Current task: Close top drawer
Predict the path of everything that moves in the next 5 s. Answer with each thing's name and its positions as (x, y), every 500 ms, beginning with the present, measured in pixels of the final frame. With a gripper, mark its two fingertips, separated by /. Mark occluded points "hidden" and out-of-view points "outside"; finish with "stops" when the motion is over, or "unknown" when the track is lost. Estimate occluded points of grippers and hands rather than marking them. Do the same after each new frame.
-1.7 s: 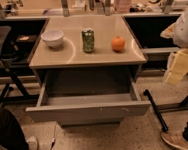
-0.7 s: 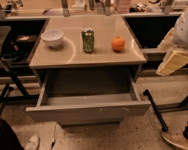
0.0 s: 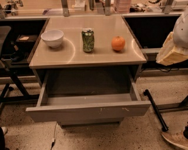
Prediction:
grey drawer: (88, 96) (88, 96) (88, 96) (88, 96) (88, 96) (88, 96) (88, 96) (88, 95) (88, 94) (88, 94) (88, 91)
gripper with yellow padded fingers: (157, 62)/(157, 59) (157, 72)/(156, 68) (153, 86)/(152, 82) (147, 102)/(147, 98) (142, 118)/(141, 114) (133, 117)/(132, 114) (123, 117)/(123, 114) (118, 115)/(117, 112) (115, 113)/(115, 110) (115, 114)/(115, 110) (117, 121)/(115, 104)

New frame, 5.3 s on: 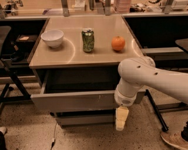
grey drawer: (88, 88) (88, 87) (88, 86) (88, 86) (88, 86) (88, 85) (88, 85) (88, 85) (88, 85) (88, 82) (88, 81)
gripper with yellow padded fingers: (119, 129)/(116, 99) (118, 126)/(116, 97) (117, 120)/(115, 103) (115, 112)/(114, 106) (114, 107)/(114, 104) (114, 104)/(114, 100) (115, 100)/(114, 97) (114, 100)/(114, 97) (115, 107)/(114, 93) (115, 111)/(114, 87) (125, 120)/(125, 90)

